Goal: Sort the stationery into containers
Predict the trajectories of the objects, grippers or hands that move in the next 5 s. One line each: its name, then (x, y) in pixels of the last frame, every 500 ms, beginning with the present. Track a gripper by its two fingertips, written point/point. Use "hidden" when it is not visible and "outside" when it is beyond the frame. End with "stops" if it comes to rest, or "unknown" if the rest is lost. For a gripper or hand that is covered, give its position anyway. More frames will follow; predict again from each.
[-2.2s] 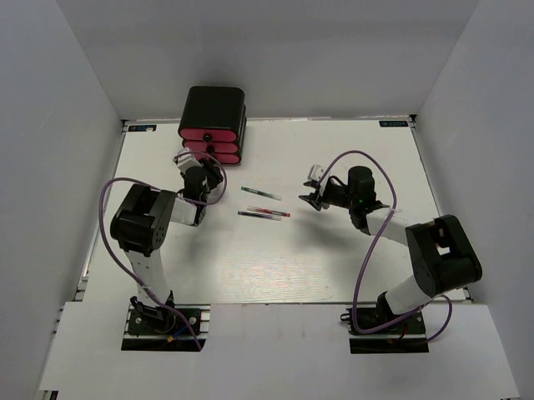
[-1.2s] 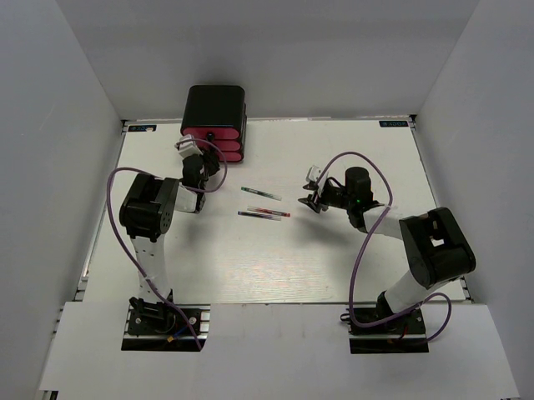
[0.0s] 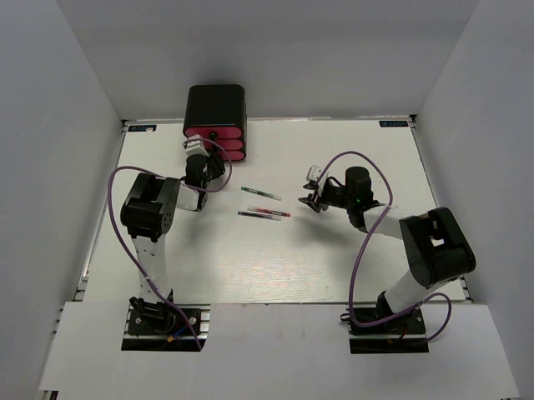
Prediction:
pink drawer with black knob: (217, 152) (217, 152) (217, 152) (217, 152) (218, 154) (217, 160) stops
green pen: (261, 193) (261, 193) (261, 193) (261, 193) (261, 193) (261, 193) (261, 193) (261, 194) (261, 197) (258, 197) (242, 180)
robot's left gripper: (216, 162)/(223, 160) (220, 164)/(220, 164) (216, 165)/(224, 162) (215, 158)/(222, 155) (215, 158)/(221, 155) (214, 169)/(220, 166) (210, 175)/(222, 170) (198, 191)/(213, 184) (187, 222)/(203, 207) (187, 230)/(200, 215) (189, 232)/(201, 217)
robot's right gripper: (299, 198)/(303, 187) (299, 198)/(303, 187) (299, 198)/(303, 187) (299, 198)/(303, 187) (299, 198)/(303, 187) (293, 204)/(300, 181) (280, 186)/(280, 179) (265, 204)/(265, 193) (266, 200)/(267, 191) (267, 201)/(267, 201) (240, 162)/(240, 162)

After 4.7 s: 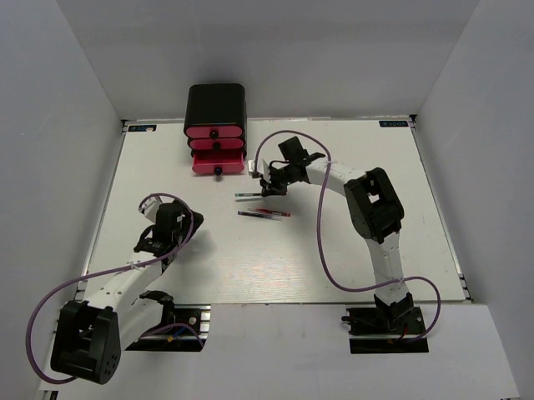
green pen: (255, 194) (231, 169) (215, 153) (217, 158) hidden hidden hidden hidden hidden hidden hidden
dark purple pen: (259, 216) (259, 216) (259, 216) (259, 216) (259, 216) (259, 216) (259, 216) (259, 216) (257, 216) (249, 210) (230, 187)
red pen: (269, 212) (269, 212) (269, 212) (269, 212) (269, 212) (269, 212) (269, 212) (268, 208) (266, 191) (264, 182) (264, 182)
robot's left gripper: (188, 229)/(200, 215) (190, 232)/(202, 217) (193, 232)/(205, 218) (196, 230)/(208, 216) (205, 225)/(213, 216) (234, 206)/(237, 205) (234, 205)/(243, 211) (242, 206)/(249, 217) (248, 211)/(248, 212) (241, 226)/(241, 227) (223, 190)/(224, 191)
robot's right gripper: (262, 195)/(262, 195) (225, 142)/(225, 142) (222, 150)/(222, 150) (222, 158)/(223, 152) (231, 169)/(231, 166) (267, 181)/(267, 172) (288, 204)/(289, 195) (295, 204)/(296, 193) (298, 208)/(299, 198) stops

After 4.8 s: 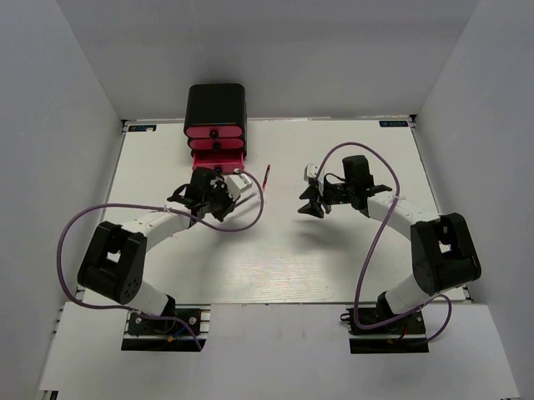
dark purple pen: (239, 203) (217, 165) stops
robot's left gripper: (232, 207)/(233, 208) (214, 165)/(215, 166) (210, 160)/(211, 161) (208, 157)/(209, 159) (203, 149)/(208, 157) (185, 142)/(206, 151) (189, 221)/(210, 215) (191, 225)/(211, 218) stops
robot's right gripper: (298, 210)/(299, 198) (298, 209)/(300, 197) (300, 208)/(302, 195) (300, 209)/(303, 196) (300, 209)/(303, 195) (292, 198)/(289, 173) (270, 186)/(262, 172) (272, 197)/(266, 190) (266, 193)/(259, 186) (269, 194)/(264, 190) (271, 195)/(266, 191)

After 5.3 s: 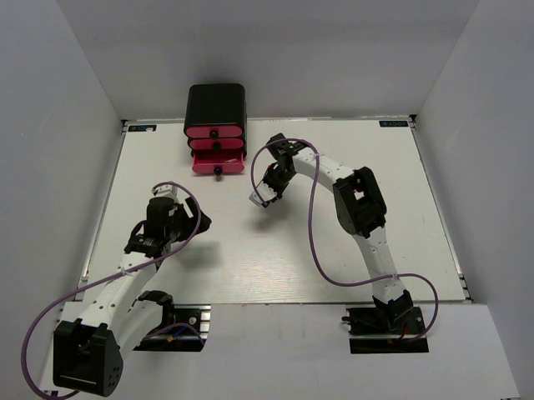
robot's left gripper: (190, 227)/(209, 220) (190, 227)/(209, 220) (219, 206)/(232, 204) (255, 174)/(269, 175) (249, 176)/(260, 177) (253, 178)/(265, 179) (256, 182)/(265, 183) (262, 184)/(262, 184) (248, 181)/(248, 181) (221, 161)/(221, 161) (219, 157)/(219, 157)
robot's right gripper: (268, 194)/(263, 190) (263, 193)/(257, 188) (280, 209)/(271, 188) (297, 197)/(299, 193) (307, 201)/(309, 196) stops

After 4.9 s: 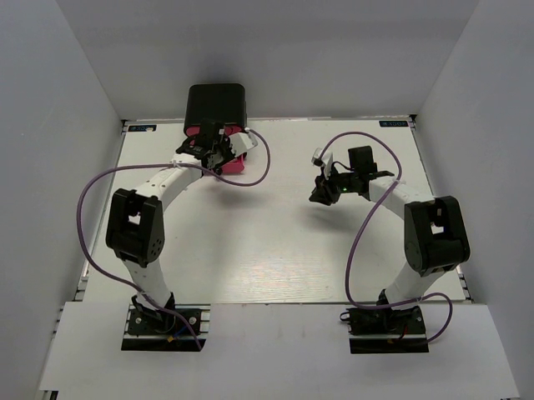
pink drawer with black knob: (218, 163) (218, 163) (218, 163) (218, 163) (218, 163) (218, 163) (218, 162) (218, 158) (218, 153) stops
robot's left gripper: (219, 157)/(219, 157) (218, 157)/(218, 157) (215, 150)/(216, 153) (210, 146)/(215, 157) (192, 155)/(208, 163) (178, 202)/(200, 195) (172, 220)/(193, 208) (172, 223)/(194, 211) (171, 218)/(193, 206) (170, 215)/(193, 203) (171, 212)/(194, 200)
robot's right gripper: (309, 199)/(312, 193) (310, 199)/(312, 193) (311, 199)/(314, 192) (310, 199)/(314, 192) (290, 182)/(290, 182) (238, 185)/(238, 184) (227, 172)/(227, 172) (224, 163)/(224, 163) (224, 159)/(224, 159) (225, 157)/(225, 157) (242, 182)/(242, 182)

